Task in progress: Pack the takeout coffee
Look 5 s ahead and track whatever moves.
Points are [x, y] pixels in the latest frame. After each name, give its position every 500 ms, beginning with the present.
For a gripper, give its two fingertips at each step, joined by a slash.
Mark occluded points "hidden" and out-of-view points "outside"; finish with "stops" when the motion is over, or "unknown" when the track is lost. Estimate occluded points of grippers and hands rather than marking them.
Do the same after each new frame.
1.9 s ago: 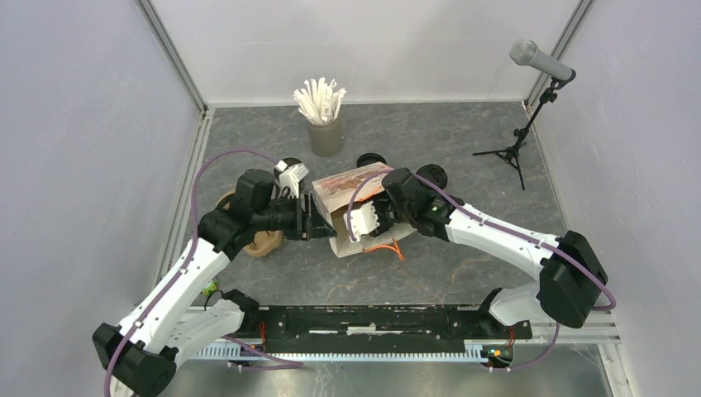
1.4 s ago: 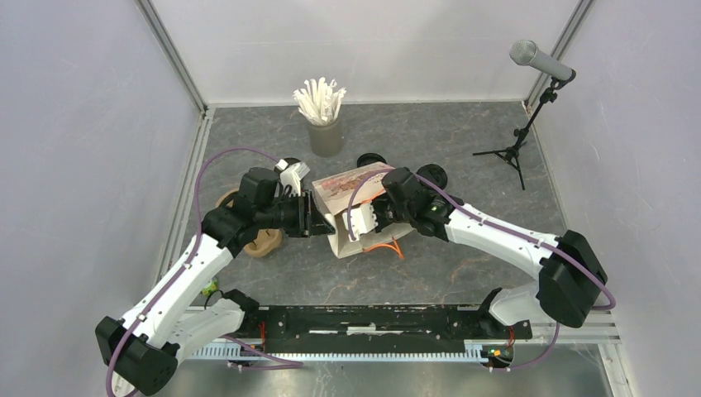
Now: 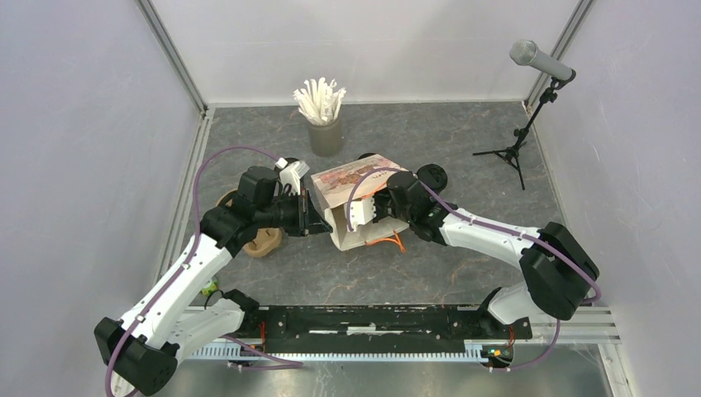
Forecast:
paper bag with orange handles: [360, 203] [360, 203] [360, 199] [365, 192] [369, 186] [368, 183] [367, 182] [367, 181] [364, 183] [366, 192] [363, 202]
black lidded coffee cup: hidden hidden hidden hidden [371, 182] [372, 181] [372, 180] [371, 181] [370, 186] [375, 197] [373, 205]
brown cardboard cup carrier: hidden hidden hidden hidden [358, 188] [358, 186] [358, 185] [358, 187] [360, 195] [364, 206] [362, 216]
robot's left gripper: [330, 229]/[331, 229] [331, 229]/[331, 229] [333, 223]/[333, 223] [335, 215]/[335, 215] [337, 208]/[337, 208] [336, 204]/[336, 204] [336, 203]/[336, 203] [335, 203]/[335, 203] [335, 200]/[335, 200] [333, 205]/[333, 205] [327, 215]/[327, 215]
robot's right gripper: [374, 189]/[373, 185] [376, 196]/[375, 188] [385, 200]/[385, 188] [394, 199]/[396, 186] [397, 193]/[404, 177] [414, 180]/[429, 166] [410, 163]/[434, 148] [413, 163]/[424, 156] [415, 158]/[415, 158] [411, 159]/[411, 159] [410, 164]/[411, 164]

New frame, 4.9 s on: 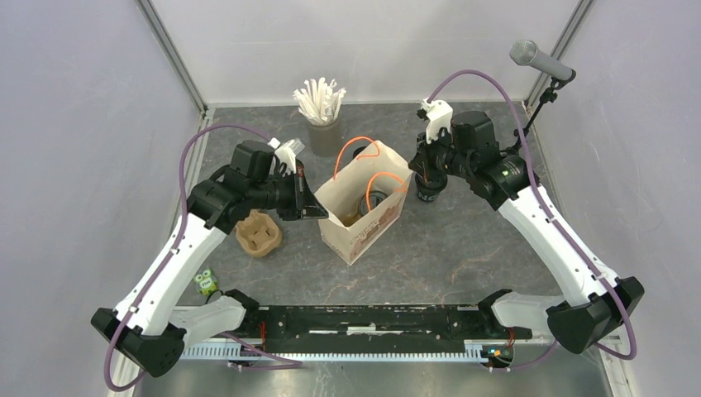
second black lidded coffee cup: [430, 182] [430, 182] [430, 182] [430, 182] [430, 182] [430, 182] [430, 182] [430, 182] [433, 186] [442, 205] [450, 228]
robot's left gripper: [327, 214]/[327, 214] [325, 217]/[326, 216] [316, 204]/[331, 201] [298, 187]/[324, 187] [267, 190]/[299, 190] [267, 197]/[300, 195] [271, 195]/[304, 194] [269, 196]/[302, 195] [270, 202]/[303, 202] [280, 194]/[312, 193] [280, 164]/[313, 162]
robot's right gripper: [411, 164]/[411, 164] [406, 166]/[414, 162] [413, 142]/[446, 130] [441, 136]/[479, 132] [461, 149]/[498, 145] [443, 156]/[473, 151] [424, 163]/[454, 154] [421, 175]/[449, 163] [421, 179]/[444, 168] [434, 193]/[458, 182] [438, 234]/[462, 222]

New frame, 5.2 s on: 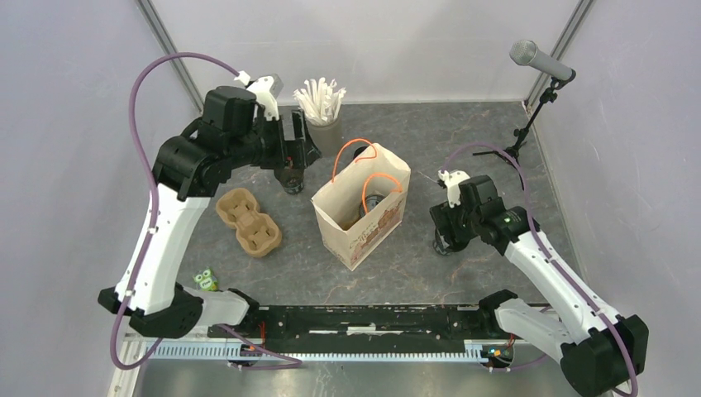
second black lidded coffee cup: [450, 236] [452, 238] [452, 238] [452, 238] [452, 238] [452, 238] [452, 238] [458, 222] [453, 206] [385, 188] [334, 185]
robot's left gripper: [287, 154]/[320, 154] [294, 142]/[327, 146] [384, 159]/[416, 180] [440, 208]/[462, 231] [447, 217]/[466, 243] [449, 218]/[467, 244] [447, 222]/[462, 247] [449, 222]/[462, 245] [446, 183]/[465, 210] [378, 144]/[406, 172] [296, 178]/[325, 200]
robot's right gripper: [440, 236]/[466, 224] [443, 222]/[473, 207] [502, 162]/[547, 158] [575, 167]/[625, 173] [579, 171]/[632, 176] [572, 168]/[626, 172] [571, 169]/[625, 173] [559, 170]/[612, 174] [528, 172]/[575, 173] [461, 144]/[493, 139] [400, 147]/[410, 142]

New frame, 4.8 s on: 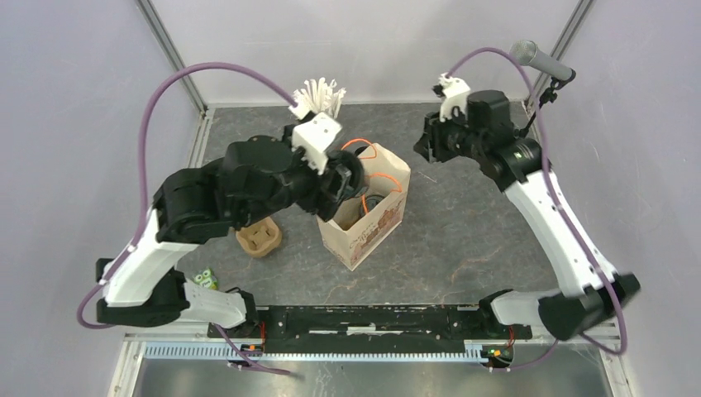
paper bag with orange handles: [361, 205] [361, 205] [363, 205] [369, 206] [383, 206] [392, 199] [400, 192] [399, 193] [399, 196] [401, 202] [401, 206]
black lidded coffee cup: [372, 208] [372, 208] [373, 208] [379, 210] [392, 211] [399, 204] [405, 196] [407, 197] [408, 200] [407, 206] [405, 211]
second black lidded coffee cup: [344, 178] [318, 197] [313, 201] [318, 192] [330, 169] [347, 149] [364, 133] [378, 162] [387, 188] [387, 200] [380, 205]
brown cardboard cup carrier: [361, 219] [361, 219] [362, 219] [366, 220] [377, 218] [384, 210] [390, 203] [389, 205] [389, 208] [391, 212] [391, 215]
robot's left gripper: [322, 164]/[351, 188] [285, 189]/[314, 209] [291, 193]/[320, 213] [293, 180]/[323, 199] [308, 147]/[338, 162] [329, 128]/[357, 145] [340, 119]/[366, 135] [355, 132]/[377, 150] [372, 173]/[388, 202] [378, 183]/[390, 215] [368, 187]/[379, 221]
robot's right gripper: [416, 146]/[426, 142] [377, 146]/[387, 136] [378, 155]/[385, 148] [393, 153]/[393, 153] [418, 168]/[418, 168] [424, 154]/[424, 154] [431, 151]/[431, 151] [432, 160]/[432, 160] [438, 166]/[438, 166] [436, 184]/[436, 184] [437, 190]/[437, 190]

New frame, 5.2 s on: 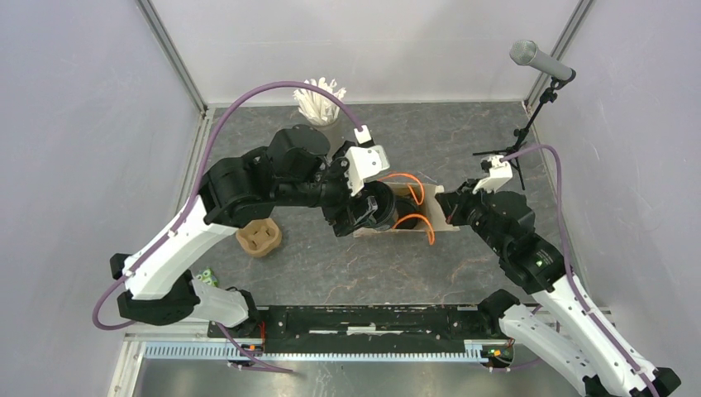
paper bag with orange handles: [401, 207] [401, 208] [400, 207] [399, 207] [400, 216] [400, 225] [396, 224] [393, 222] [394, 219] stops
second black lidded coffee cup: [376, 206] [374, 202] [373, 207] [371, 215] [369, 226] [369, 231] [380, 230] [395, 226] [405, 222] [411, 221] [406, 223]
robot's left gripper: [363, 187]/[375, 221] [364, 183]/[377, 217] [360, 180]/[373, 213] [361, 194]/[372, 226] [360, 207]/[369, 238] [360, 212]/[369, 244] [374, 209]/[382, 241] [388, 204]/[397, 234] [400, 202]/[408, 232] [405, 198]/[413, 228] [387, 200]/[395, 231]
robot's right gripper: [437, 194]/[437, 194] [435, 195]/[435, 195] [435, 188]/[435, 188] [435, 196]/[441, 196] [441, 204]/[443, 204] [441, 216]/[441, 216] [436, 216]/[436, 216] stops

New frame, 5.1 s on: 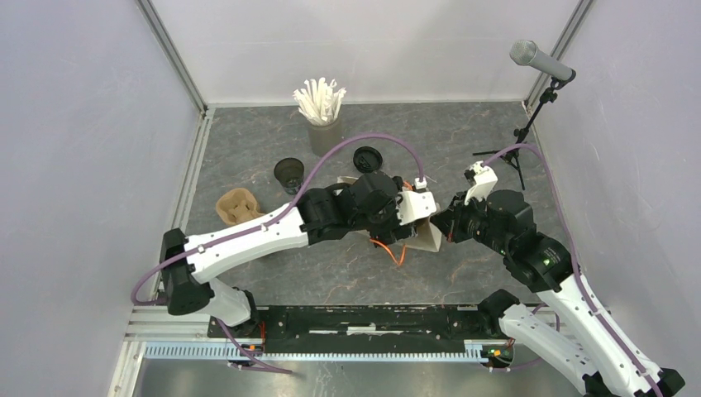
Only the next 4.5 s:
second black lidded coffee cup: [404, 224] [413, 223] [415, 223] [409, 222] [392, 224] [378, 230] [379, 233] [386, 232] [392, 229] [394, 228]
robot's left gripper: [390, 202]/[398, 231] [401, 200]/[410, 229] [406, 200]/[414, 229] [405, 199]/[413, 229] [386, 196]/[394, 228] [377, 203]/[380, 236] [381, 203]/[378, 234] [384, 200]/[381, 231] [390, 197]/[387, 228] [392, 197]/[389, 228]
robot's right gripper: [431, 217]/[431, 217] [429, 218]/[429, 218] [429, 218]/[429, 218] [432, 216]/[432, 216] [434, 219]/[434, 219] [437, 223]/[437, 223] [435, 222]/[435, 222] [435, 221]/[435, 221] [438, 217]/[446, 216] [441, 226]/[450, 226]

